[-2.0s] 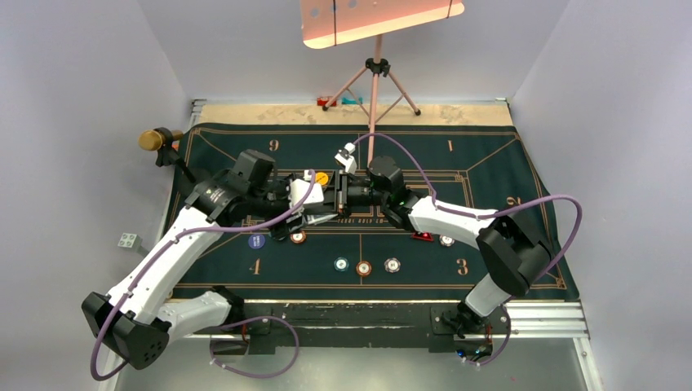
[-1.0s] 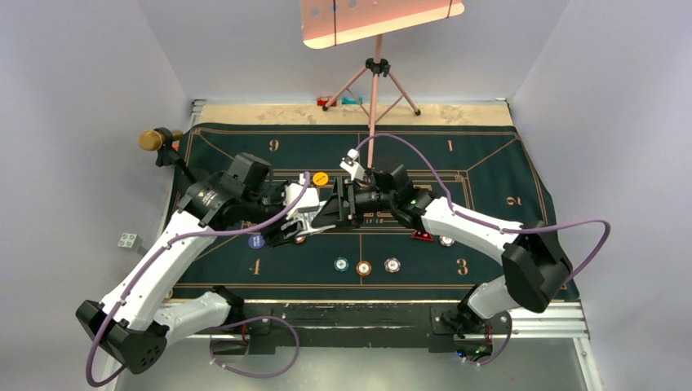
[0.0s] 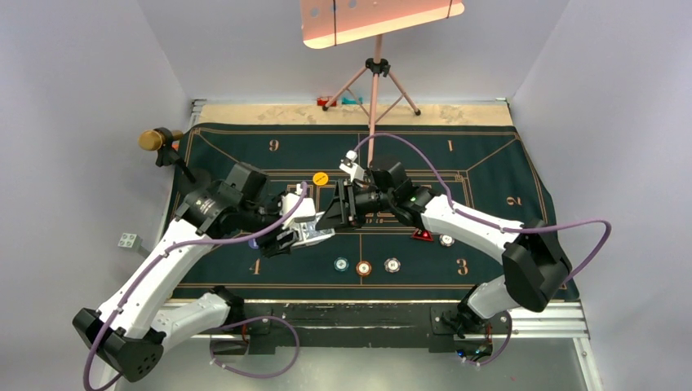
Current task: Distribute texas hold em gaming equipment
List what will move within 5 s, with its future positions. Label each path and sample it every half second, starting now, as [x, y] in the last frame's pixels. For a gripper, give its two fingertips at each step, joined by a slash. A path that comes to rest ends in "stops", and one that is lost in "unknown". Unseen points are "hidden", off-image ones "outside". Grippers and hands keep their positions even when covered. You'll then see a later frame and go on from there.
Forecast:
blue-backed playing card: [316, 229] [323, 223] [326, 222] [326, 222] [324, 218] [322, 212] [320, 207] hidden hidden hidden hidden
right gripper: [317, 224]/[320, 229] [329, 215]/[332, 221] [343, 199]/[346, 209] [329, 209]/[332, 217] [322, 211]/[327, 217] [323, 207]/[327, 212] [323, 204]/[327, 207] [315, 204]/[318, 207] [298, 207]/[302, 211] [285, 206]/[290, 213] [318, 181]/[319, 192]

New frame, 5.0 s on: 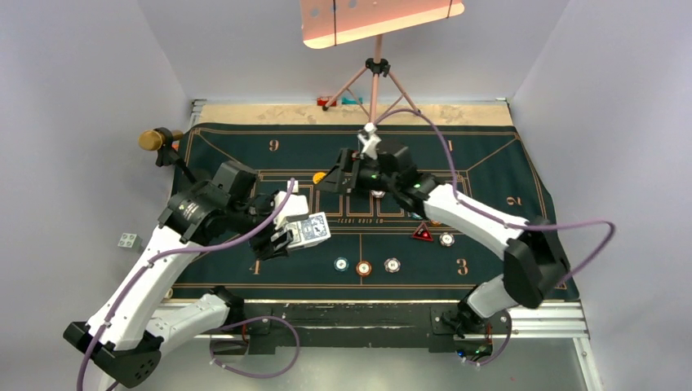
blue-backed playing card: [310, 228] [310, 224] [311, 225] [312, 224] [318, 218] [324, 213] [326, 212] [328, 211] [328, 211] [330, 211] [335, 208]
right gripper: [321, 179]/[322, 190] [325, 196]/[328, 209] [314, 206]/[315, 219] [308, 218]/[312, 224] [316, 214]/[319, 220] [325, 211]/[327, 216] [324, 209]/[327, 215] [323, 209]/[327, 214] [323, 209]/[327, 215] [328, 207]/[330, 213] [333, 203]/[335, 209]

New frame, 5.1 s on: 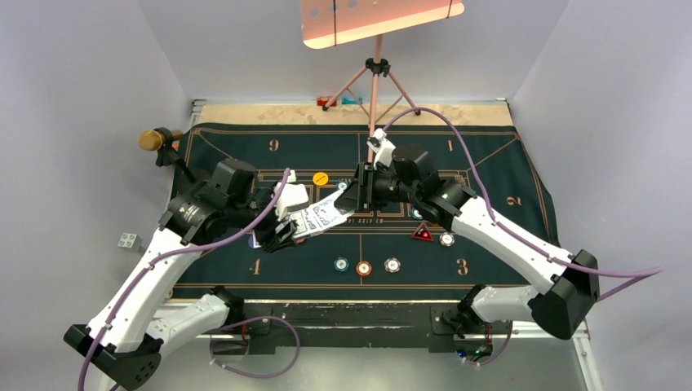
blue-backed playing card: [336, 207] [342, 205] [345, 202] [349, 190] [354, 171] [357, 157] [353, 167] [349, 178] [338, 179] stops
right gripper: [334, 202]/[336, 207] [341, 199]/[344, 205] [346, 197]/[348, 202] [352, 183]/[354, 188] [360, 163]/[363, 168] [367, 149]/[369, 153] [361, 160]/[363, 164] [355, 172]/[357, 175] [343, 168]/[348, 173] [346, 156]/[361, 167] [348, 152]/[358, 163]

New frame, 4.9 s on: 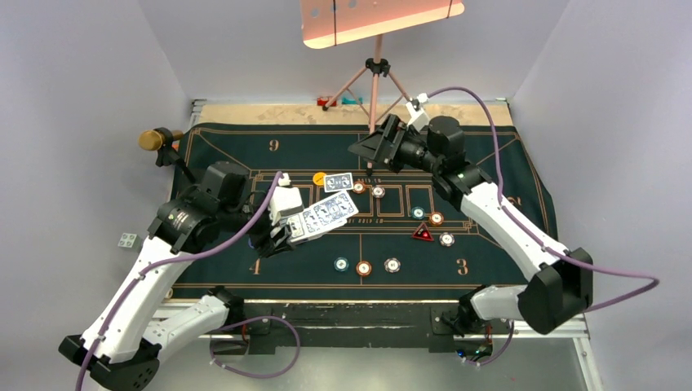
blue-backed playing card: [337, 207] [337, 208] [338, 210] [339, 209] [340, 208] [342, 206] [344, 197] [373, 184] [399, 223] [403, 230] [405, 234]
right gripper: [349, 147]/[360, 159] [336, 187]/[344, 194] [332, 202]/[336, 209] [336, 204]/[338, 210] [339, 201]/[341, 206] [344, 198]/[346, 203] [349, 187]/[351, 192] [379, 176]/[381, 180] [404, 217]/[407, 220] [409, 222]/[412, 227] [415, 219]/[423, 230]

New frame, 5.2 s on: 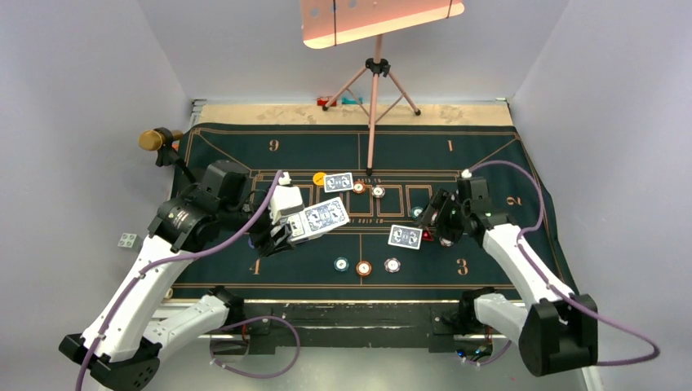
blue-backed playing card: [328, 214] [328, 214] [328, 216] [328, 217] [329, 216] [332, 214] [336, 211] [339, 210] stops
right gripper: [418, 218]/[428, 231] [357, 180]/[369, 188] [324, 199]/[333, 208] [317, 212]/[323, 219] [321, 214]/[325, 220] [326, 212]/[329, 217] [330, 208]/[333, 213] [335, 204]/[337, 210] [342, 204]/[345, 209] [338, 209]/[342, 216] [337, 214]/[341, 221]

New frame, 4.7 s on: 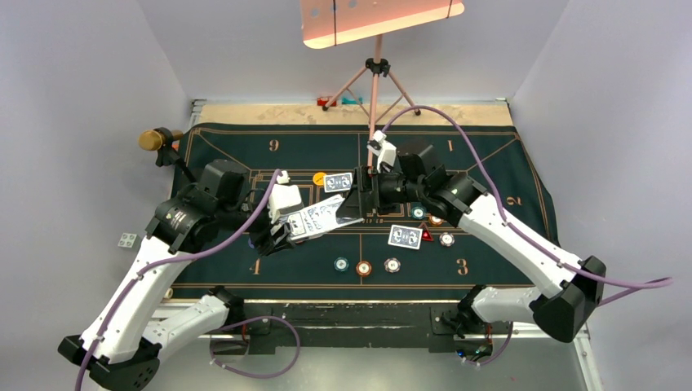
blue-backed playing card: [343, 212] [345, 213] [347, 213] [348, 214] [349, 214] [350, 215] [353, 216] [353, 214] [363, 187] [354, 164] [304, 203]
right gripper: [336, 212]/[341, 219] [337, 216]/[341, 222] [342, 216]/[345, 221] [343, 217]/[346, 222] [344, 218]/[347, 224] [347, 218]/[349, 224] [352, 219]/[354, 224] [354, 216]/[356, 222] [363, 189]/[365, 195] [355, 163]/[358, 168] [307, 198]/[310, 202]

